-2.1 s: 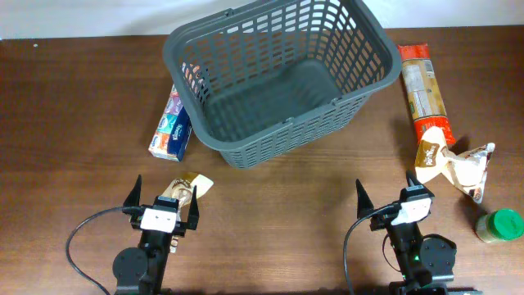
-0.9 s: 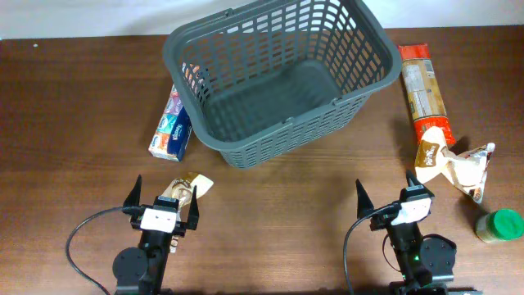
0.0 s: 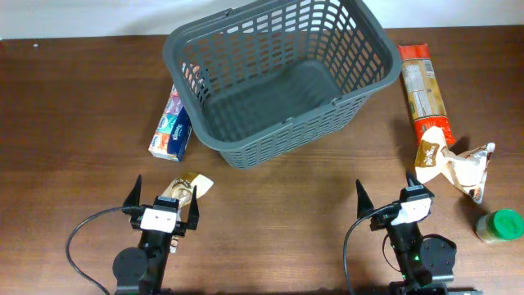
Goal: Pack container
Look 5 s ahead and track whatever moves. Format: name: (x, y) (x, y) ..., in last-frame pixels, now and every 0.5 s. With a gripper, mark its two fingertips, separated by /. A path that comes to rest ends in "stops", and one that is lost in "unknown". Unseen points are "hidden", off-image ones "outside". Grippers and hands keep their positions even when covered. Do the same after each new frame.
robot's left gripper: (148, 178)/(193, 187) (148, 178)/(193, 187) (148, 178)/(193, 187) (146, 174)/(192, 182) (155, 164)/(203, 183) (153, 76)/(205, 111) (234, 140)/(270, 183) (256, 170)/(285, 212) (271, 178)/(271, 178) (261, 164)/(261, 164) (254, 158)/(254, 158)
robot's right gripper: (360, 181)/(402, 173) (360, 181)/(402, 173) (360, 181)/(402, 173) (359, 181)/(399, 174) (364, 176)/(403, 164) (381, 127)/(431, 113) (393, 49)/(449, 44) (349, 39)/(390, 33) (355, 64)/(355, 64) (366, 74)/(366, 74) (368, 83)/(368, 83)

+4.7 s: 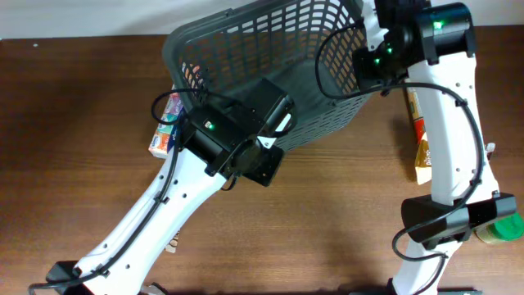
robot's left gripper: (260, 164)/(260, 164) (242, 151)/(242, 151) (232, 146)/(232, 146) (217, 135)/(217, 135) (218, 127)/(218, 127) (219, 125)/(219, 125) (219, 123)/(219, 123) (209, 122)/(213, 123) (53, 137)/(121, 129) (39, 141)/(102, 121) (48, 139)/(109, 120)
robot's right gripper: (367, 78)/(367, 78) (369, 84)/(369, 84) (367, 89)/(368, 89) (366, 90)/(366, 90) (366, 90)/(366, 90) (360, 91)/(360, 91) (360, 91)/(360, 91) (363, 74)/(374, 72) outside (522, 169)/outside (513, 203)/outside

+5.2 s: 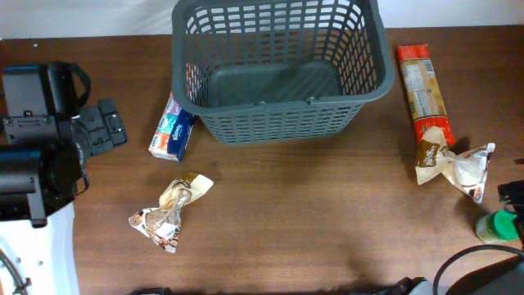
jar with green lid: (499, 226) (499, 226) (499, 226) (499, 226) (499, 226) (498, 225) (497, 224) (505, 214) (514, 202) hidden hidden
robot's right gripper: (505, 206)/outside (499, 212)/(515, 254) (499, 207)/(514, 249) (493, 209)/(508, 249) (487, 209)/(502, 247) (486, 204)/(502, 242) (481, 204)/(497, 241) (485, 211)/(496, 234) (512, 185)/(522, 209) outside (302, 47)/(328, 43)

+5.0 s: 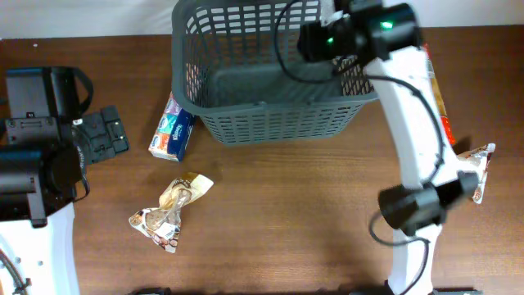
robot's right gripper: (302, 47)/(328, 43) (307, 78)/(331, 76) (315, 95)/(338, 94) (312, 107)/(335, 106) (310, 107)/(336, 107) (304, 85)/(334, 85) (461, 3)/(506, 35) (516, 103)/outside (479, 128)/(487, 169) (459, 146)/(465, 184) (447, 159)/(453, 194)

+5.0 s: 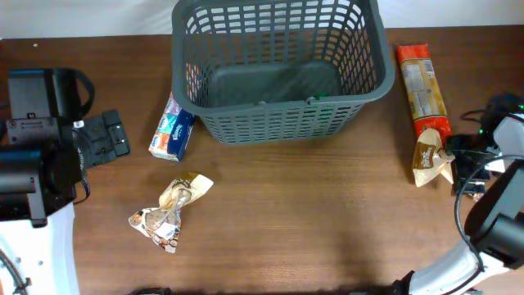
beige and brown snack bag: (451, 165) (453, 166) (453, 167) (455, 170) (456, 170) (456, 169) (455, 165) (455, 164) (455, 167) (454, 170) (459, 137)
robot's right gripper: (447, 159)/(453, 194) (446, 159)/(454, 193) (446, 158)/(456, 192) (448, 165)/(455, 185) (452, 175)/(452, 175) (464, 162)/(464, 162) (522, 62)/outside (480, 118)/(506, 154) (440, 153)/(461, 186) (437, 169)/(447, 186) (443, 175)/(443, 175)

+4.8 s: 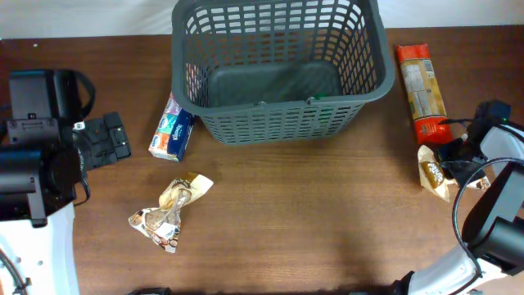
beige and brown snack bag: (454, 169) (468, 89) (396, 33) (308, 46) (313, 57) (317, 75) (317, 80) stops
robot's right gripper: (442, 175)/(442, 176) (474, 123)/(474, 124) outside (296, 40)/(297, 40) (313, 59)/(315, 58) (306, 68)/(329, 62) (304, 58)/(338, 54) outside (461, 32)/(509, 41) (427, 67)/(466, 75) (420, 86)/(457, 90)

